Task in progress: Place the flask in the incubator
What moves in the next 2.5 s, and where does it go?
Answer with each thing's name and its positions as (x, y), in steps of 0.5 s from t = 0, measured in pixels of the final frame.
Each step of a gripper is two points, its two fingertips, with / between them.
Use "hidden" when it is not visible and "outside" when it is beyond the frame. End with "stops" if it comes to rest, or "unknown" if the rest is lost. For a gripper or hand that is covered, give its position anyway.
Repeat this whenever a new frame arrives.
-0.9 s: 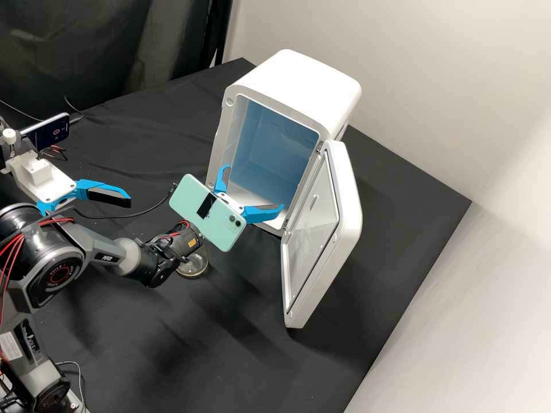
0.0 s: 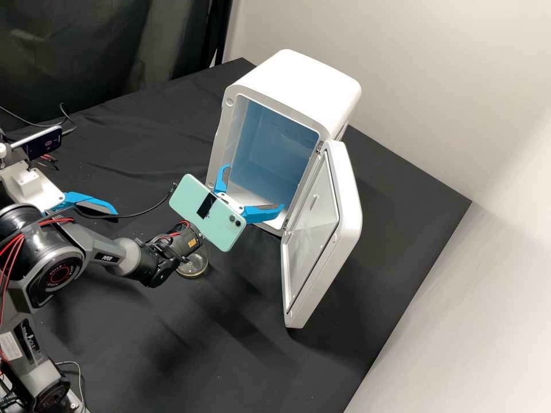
robot's left gripper: (33, 258)/(111, 214) (28, 250)/(102, 208) (58, 244)/(118, 202) (73, 240)/(126, 199) (79, 240)/(127, 201) (103, 207)/(139, 170)

